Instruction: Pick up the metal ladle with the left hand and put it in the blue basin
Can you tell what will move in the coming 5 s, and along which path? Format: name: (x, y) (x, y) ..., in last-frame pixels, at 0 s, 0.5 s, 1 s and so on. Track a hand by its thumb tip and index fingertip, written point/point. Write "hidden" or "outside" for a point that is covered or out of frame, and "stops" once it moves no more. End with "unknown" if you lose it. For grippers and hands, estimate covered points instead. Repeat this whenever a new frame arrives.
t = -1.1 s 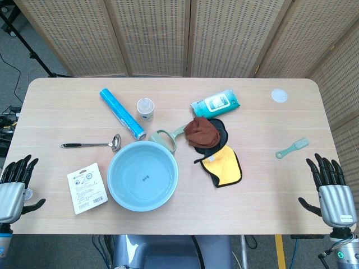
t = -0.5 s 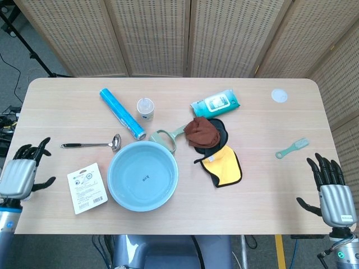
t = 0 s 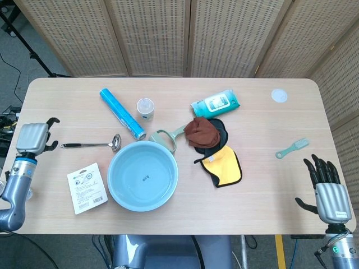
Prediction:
metal ladle with black handle: (94, 145) (94, 145) (94, 145) (94, 145) (94, 143) (89, 135) (85, 128) (124, 154) (143, 168) (148, 168) (149, 165)
left robot hand: (57, 142)/(59, 121) (69, 146)/(71, 134) (76, 147)/(77, 139) (79, 148)/(80, 143) (77, 145)/(78, 141) (67, 132)/(69, 128) (59, 120)/(61, 116) (107, 138)/(111, 133) (134, 151)/(139, 144) (139, 151)/(144, 145) (143, 147)/(148, 141)
right robot hand: (296, 199)/(305, 159) (293, 200)/(300, 161) (294, 200)/(301, 160) (294, 200)/(302, 160) (294, 200)/(301, 161) (295, 200)/(303, 160) (297, 200)/(307, 159) (301, 198)/(313, 157) (300, 198)/(313, 157) (300, 198)/(312, 157) (303, 197)/(316, 156)

